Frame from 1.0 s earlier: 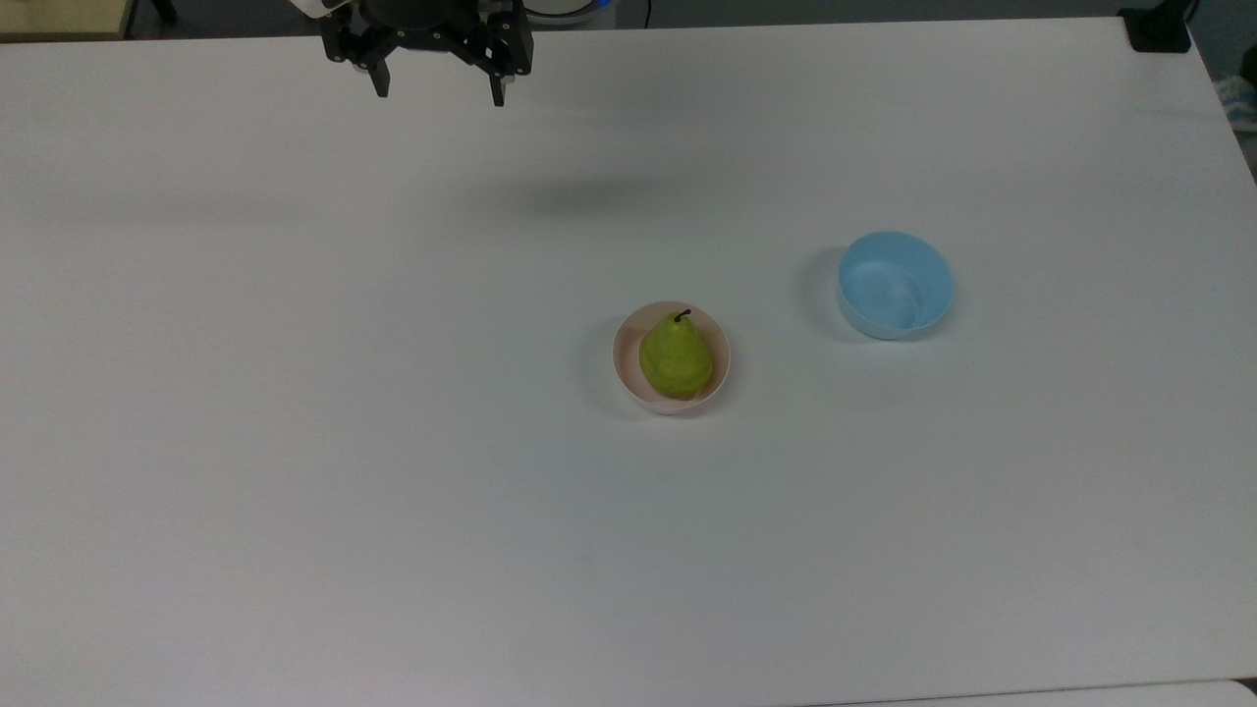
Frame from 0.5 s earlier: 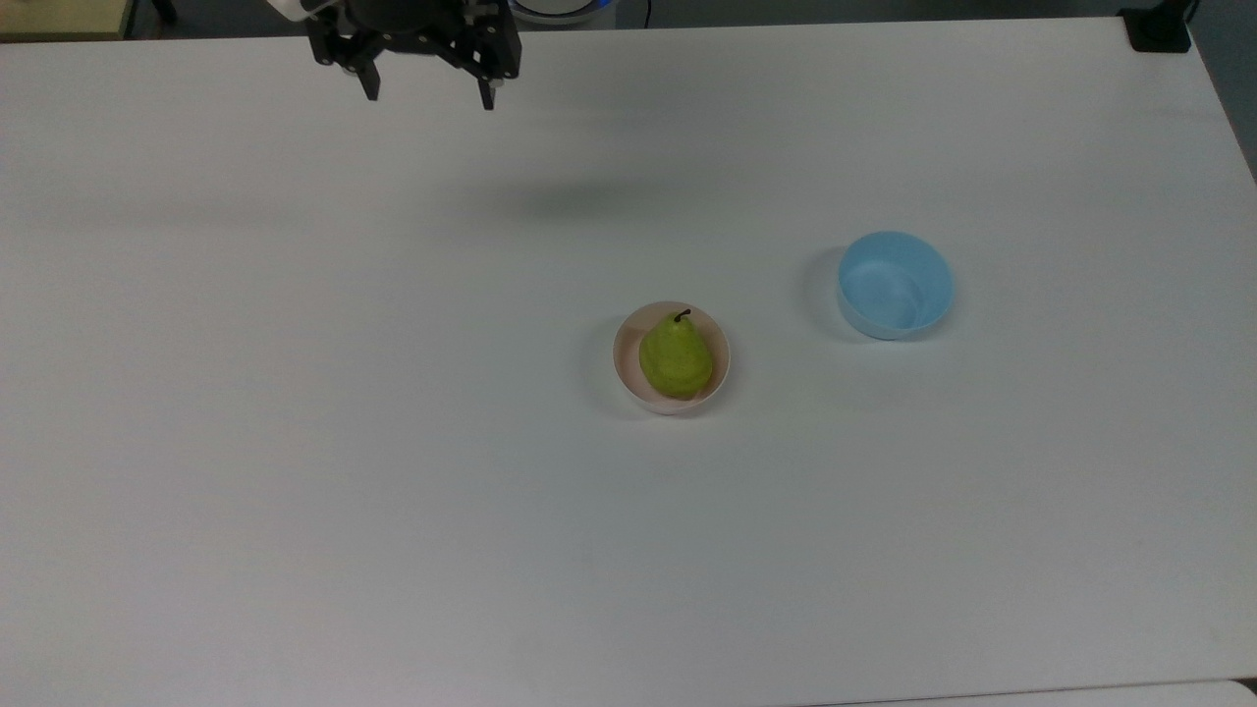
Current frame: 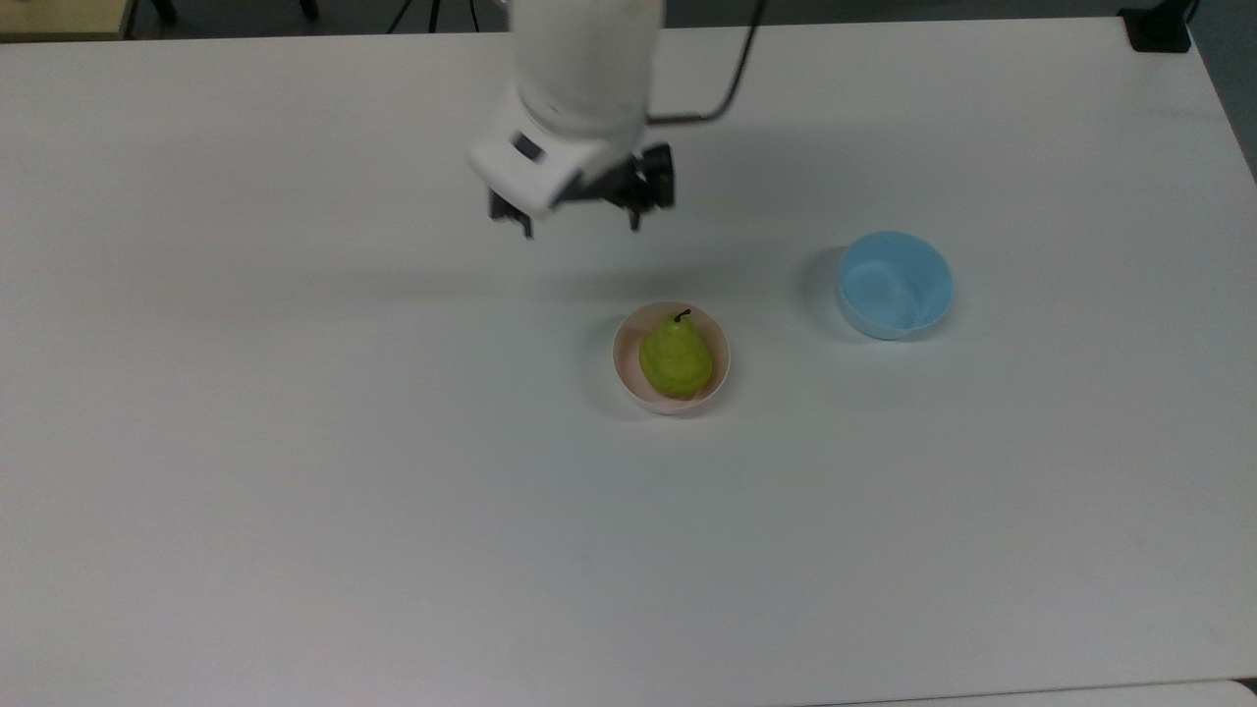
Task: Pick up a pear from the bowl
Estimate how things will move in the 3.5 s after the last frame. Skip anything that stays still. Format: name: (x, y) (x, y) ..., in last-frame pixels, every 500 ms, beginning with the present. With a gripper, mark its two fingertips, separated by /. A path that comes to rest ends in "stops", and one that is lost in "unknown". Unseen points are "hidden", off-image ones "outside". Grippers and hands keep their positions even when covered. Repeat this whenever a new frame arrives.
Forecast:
green pear: (676, 357) (676, 357) (676, 357) (676, 361) (634, 341) (527, 295) (445, 303) (452, 332)
gripper: (533, 231)/(629, 224) (616, 331)/(703, 318) (635, 353)/(712, 341) (649, 356)/(703, 347) (647, 345)/(705, 337) (491, 286)/(553, 282) (418, 298)/(475, 297) (418, 322)/(487, 321)

